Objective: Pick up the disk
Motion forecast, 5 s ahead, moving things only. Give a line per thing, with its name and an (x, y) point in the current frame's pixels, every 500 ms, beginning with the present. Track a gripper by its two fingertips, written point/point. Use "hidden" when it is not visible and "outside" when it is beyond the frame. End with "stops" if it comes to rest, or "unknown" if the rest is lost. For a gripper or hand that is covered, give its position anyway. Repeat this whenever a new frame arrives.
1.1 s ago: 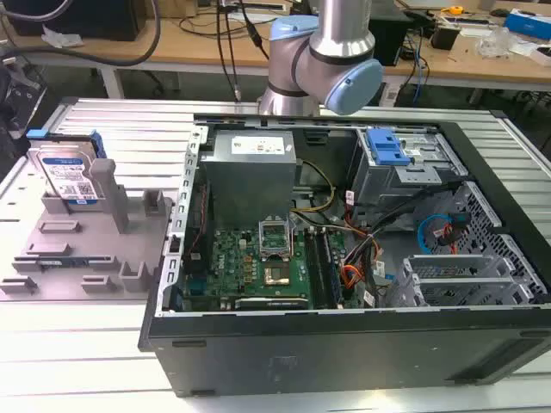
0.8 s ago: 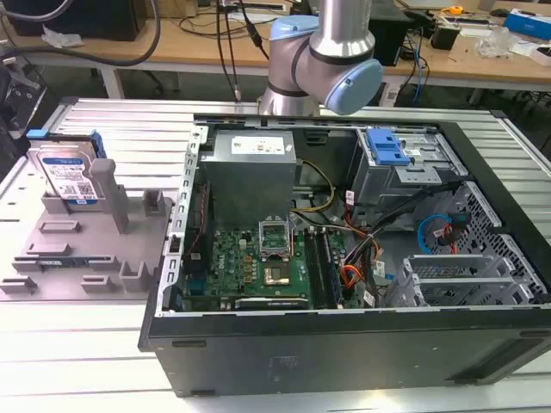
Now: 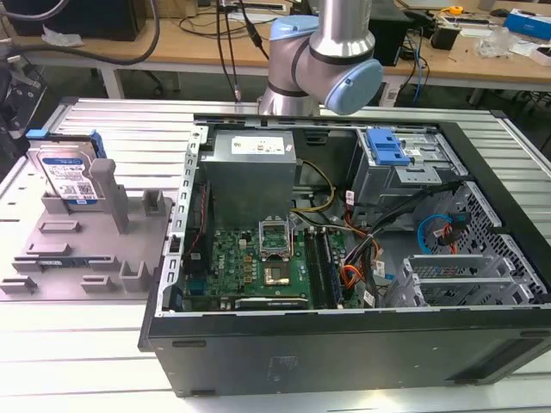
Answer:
gripper: (3, 157)/(28, 139) (12, 155)/(30, 136) (21, 153)/(32, 134) (30, 151)/(34, 132) (38, 150)/(36, 131) (39, 149)/(35, 132) (39, 148)/(33, 134) (40, 147)/(31, 137) (40, 148)/(29, 139) stops

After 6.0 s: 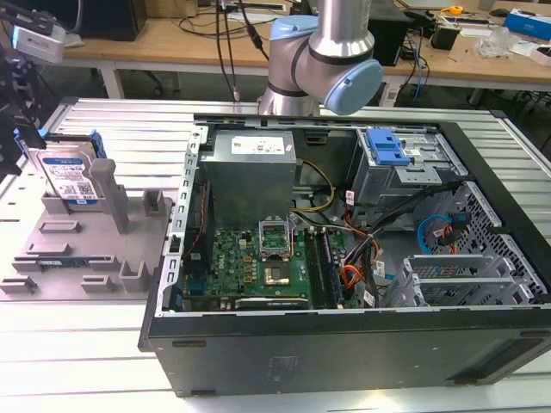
gripper: (41, 147)/(33, 139) (41, 147)/(34, 137) (42, 146)/(35, 136) (40, 144)/(39, 134) (37, 141)/(43, 132) (33, 140)/(44, 128) (29, 138)/(45, 125) (26, 138)/(44, 123) (23, 139)/(39, 122) stops

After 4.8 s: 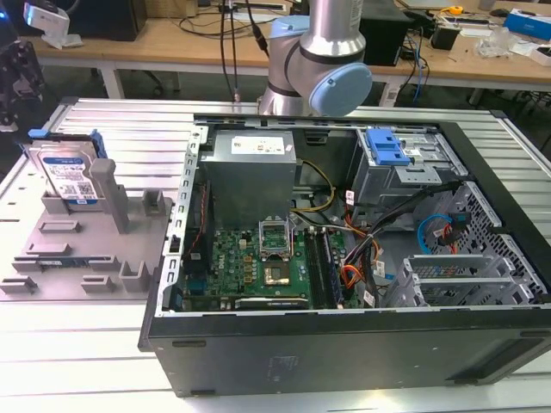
gripper: (22, 142)/(37, 125) (27, 143)/(41, 128) (30, 145)/(43, 129) (32, 147)/(44, 131) (33, 149)/(45, 133) (35, 151)/(46, 135) (37, 153)/(48, 137) (38, 155)/(49, 140) (39, 158)/(51, 142) stops

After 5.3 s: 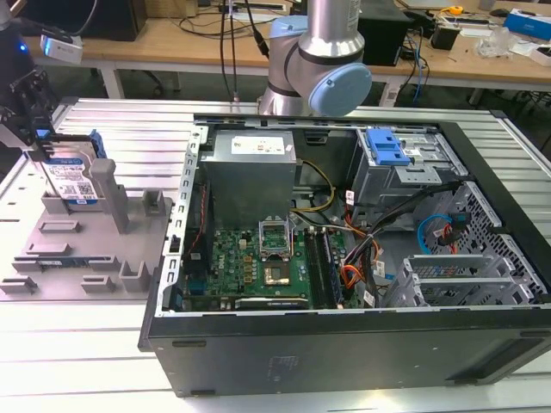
hard drive in blue caddy: (72, 171) (72, 171) (72, 171) (72, 171) (73, 170) (73, 170) (72, 169) (68, 160) (64, 152) (58, 138) (49, 120)
gripper: (41, 161)/(53, 145) (42, 161)/(53, 146) (43, 161)/(52, 148) (46, 160)/(51, 151) (46, 159)/(50, 151) (47, 159)/(50, 151) (45, 157)/(49, 150) (40, 148)/(44, 140) (35, 138)/(39, 130) (26, 121)/(30, 114) (14, 99)/(18, 92)

